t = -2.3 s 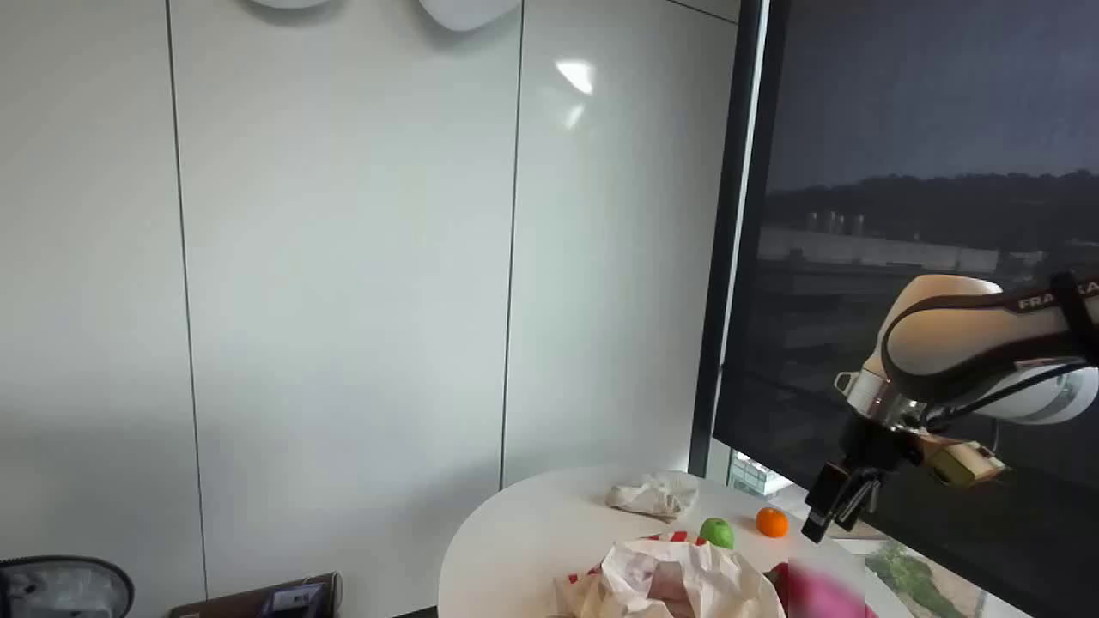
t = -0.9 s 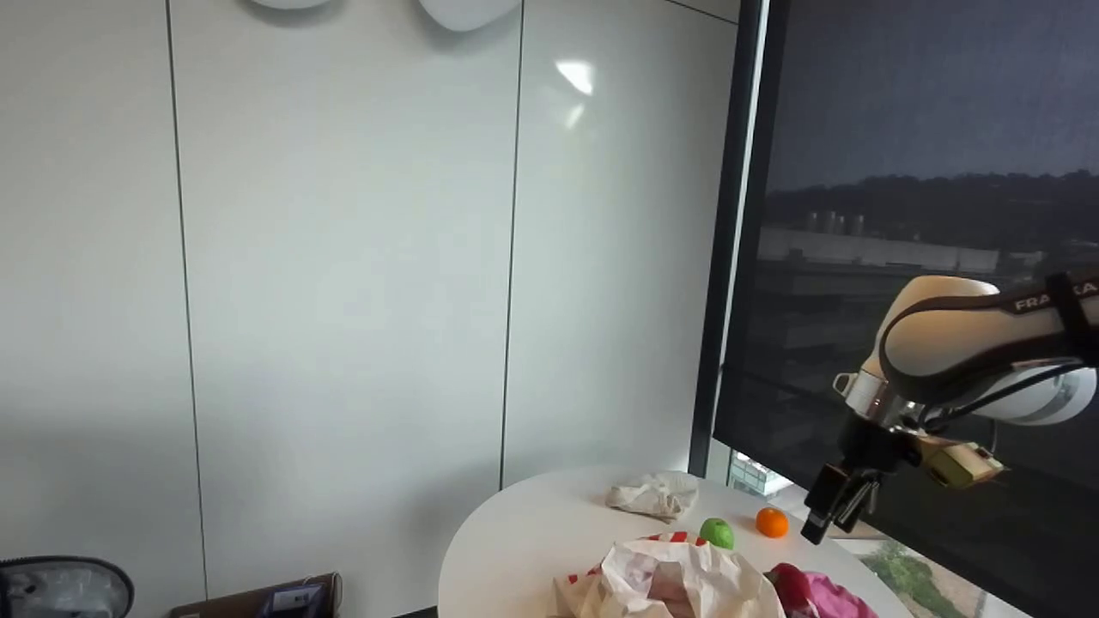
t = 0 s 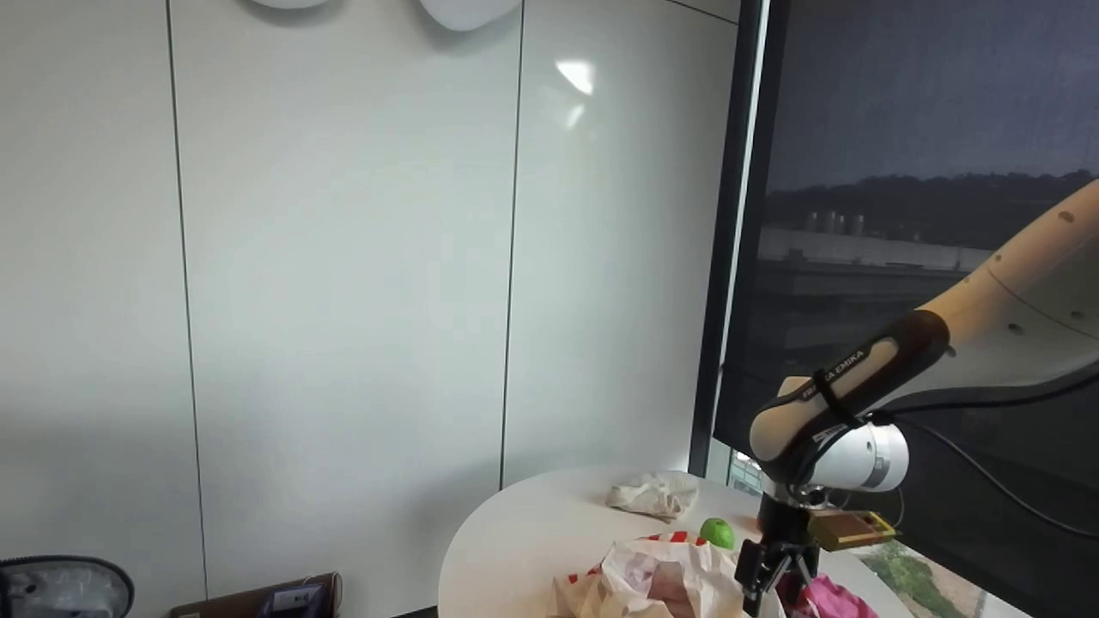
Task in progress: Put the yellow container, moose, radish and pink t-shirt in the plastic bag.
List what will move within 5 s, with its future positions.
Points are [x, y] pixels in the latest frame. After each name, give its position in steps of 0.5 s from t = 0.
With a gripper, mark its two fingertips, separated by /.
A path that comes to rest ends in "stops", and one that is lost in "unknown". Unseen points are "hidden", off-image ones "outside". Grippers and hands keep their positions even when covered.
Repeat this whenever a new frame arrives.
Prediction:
brown plush moose: hidden hidden hidden hidden hidden hidden [757, 563] [734, 585] [700, 597] [673, 599] [659, 600]
gripper: [789, 603]/[752, 613] outside outside outside outside outside [767, 555]/[767, 555] [736, 602]/[734, 604] [704, 613]/[703, 614] outside outside

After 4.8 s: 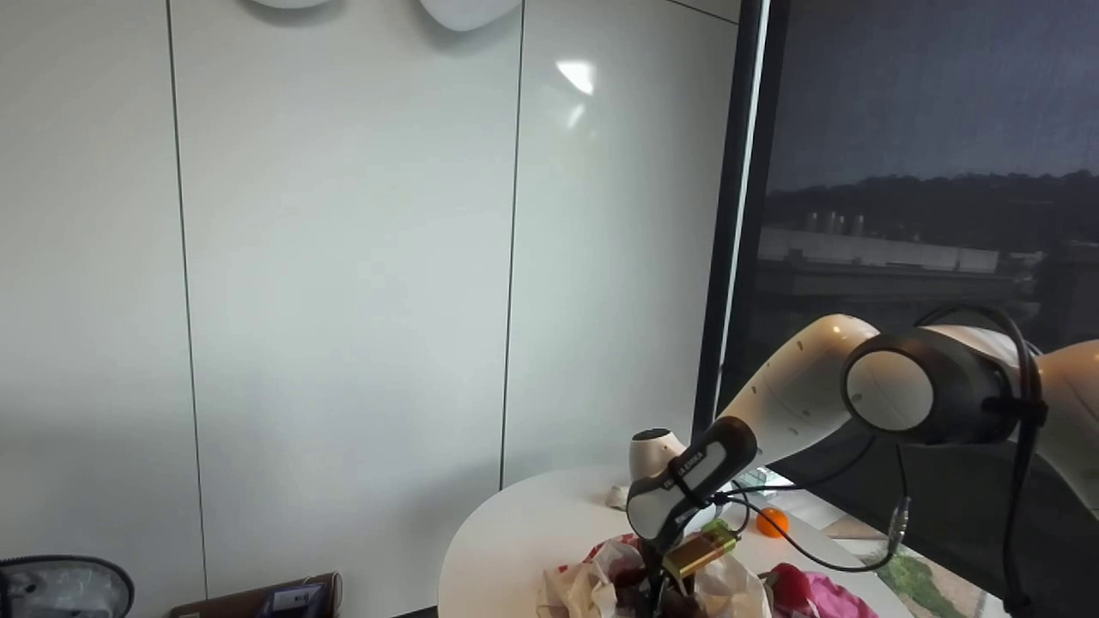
gripper: outside outside [678, 541]/[648, 554] [700, 534]/[664, 546] outside outside outside outside outside outside outside

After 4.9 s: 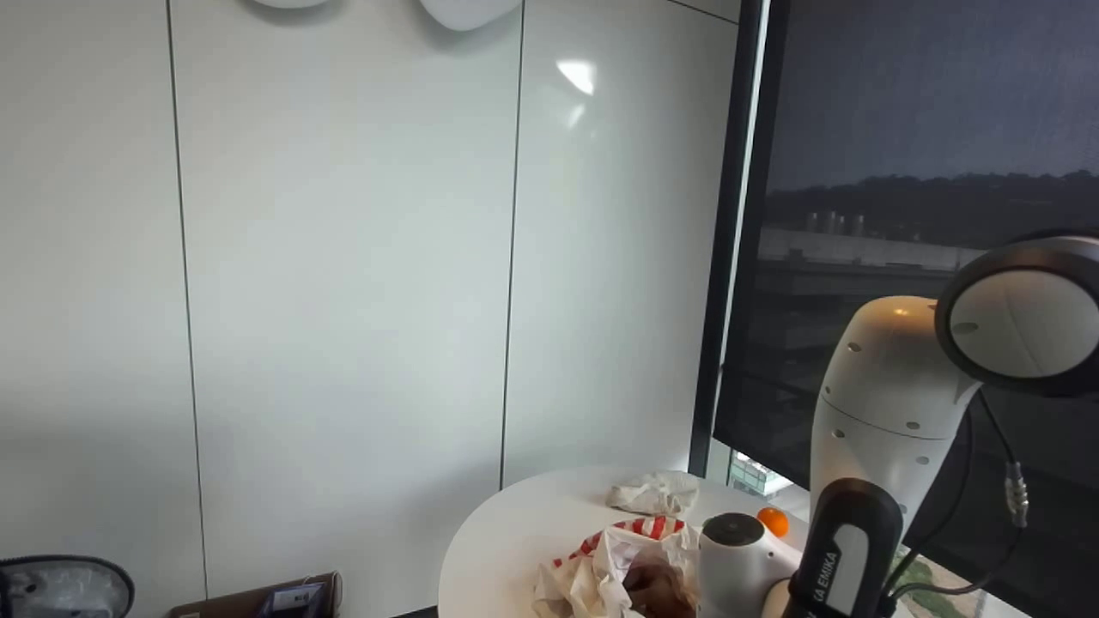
gripper: outside outside outside outside [691, 609]/outside [711, 583]/[668, 600] [786, 583]/[733, 588] [845, 588]/[790, 590] [842, 591]/[788, 592] [837, 580]/[788, 583] [828, 584]/[780, 581]

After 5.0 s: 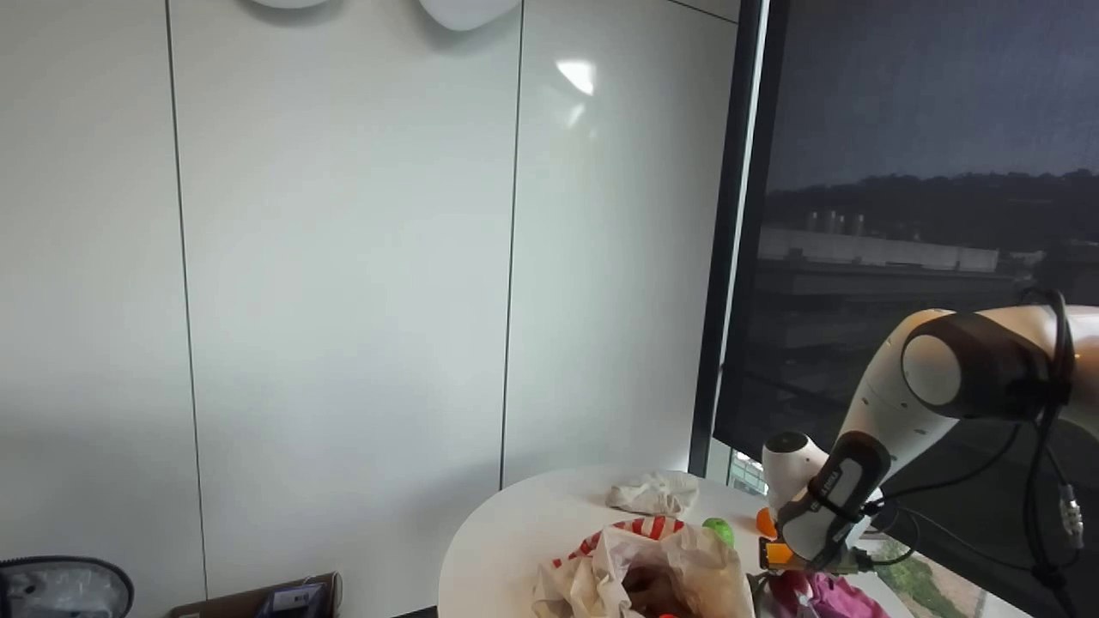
plush radish with green leaves: [781, 589] [781, 589] [783, 590] [780, 574] [774, 527] [749, 491] [700, 493] [680, 521] [660, 548] [651, 570] [654, 584]
pink t-shirt: [833, 599] [838, 602] [835, 602] [825, 597] [812, 573] [790, 544] [738, 547] [722, 565] [707, 583] [701, 594] [707, 599]
gripper: [828, 584]/[780, 581] [820, 604]/[777, 595] [797, 598]/[780, 594] [801, 580]/[795, 579] [808, 521]/[802, 521] [790, 475]/[784, 475] [724, 476]/[718, 477] [678, 474]/[673, 475] [674, 531]/[669, 532] [700, 550]/[695, 551] [688, 577]/[683, 579]

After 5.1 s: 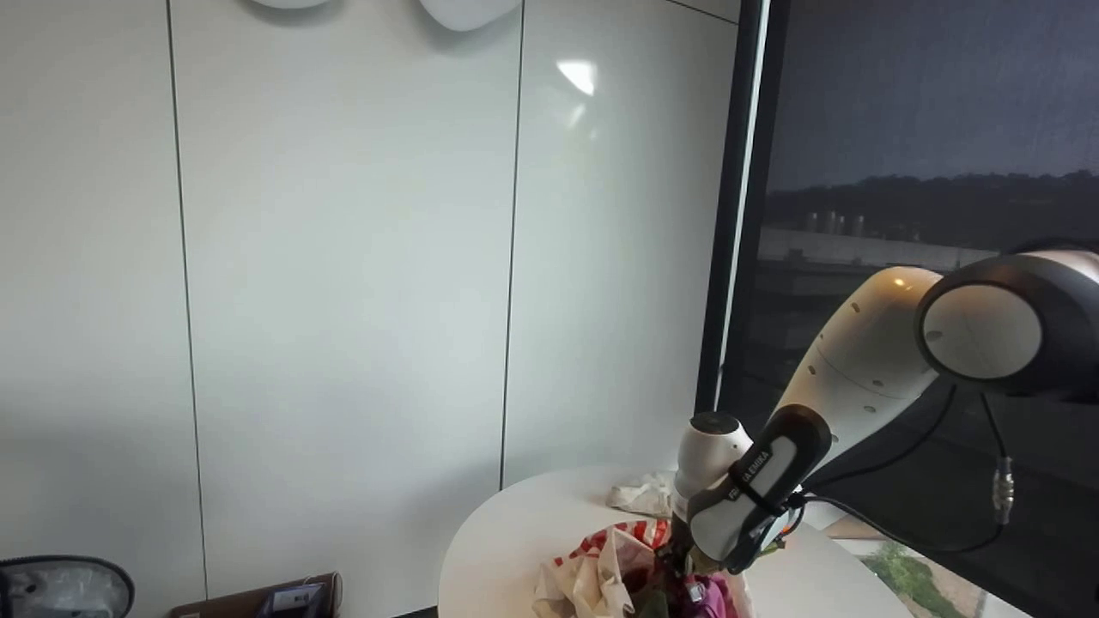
gripper: [685, 579]/[680, 581] [666, 584]/[661, 586] [652, 587]/[647, 589] [677, 566]/[648, 575] [732, 532]/[689, 540] [765, 514]/[720, 510] [762, 511]/[720, 503] [749, 524]/[711, 513] [740, 538]/[702, 527] [733, 547]/[705, 539] [726, 548]/[716, 546]

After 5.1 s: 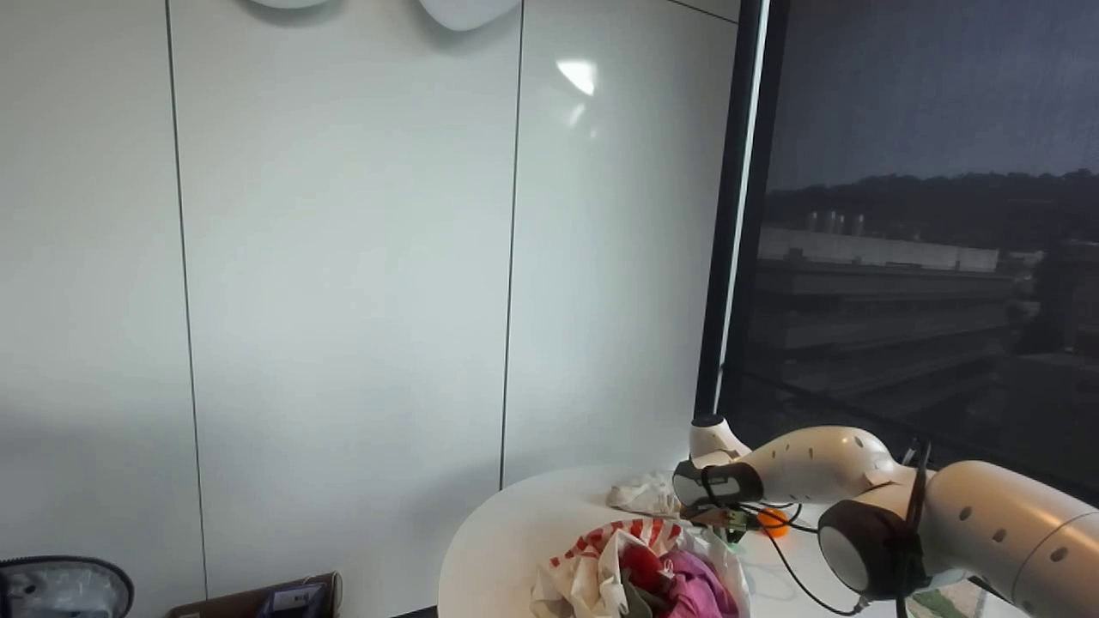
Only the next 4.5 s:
gripper: [728, 551]/[717, 548] [747, 553]/[715, 550] [758, 532]/[720, 531] [762, 534]/[724, 533] [754, 531]/[717, 527] [752, 531]/[715, 524] [751, 531]/[715, 524] [746, 533]/[723, 529] [738, 537]/[736, 537] [740, 547]/[736, 547]

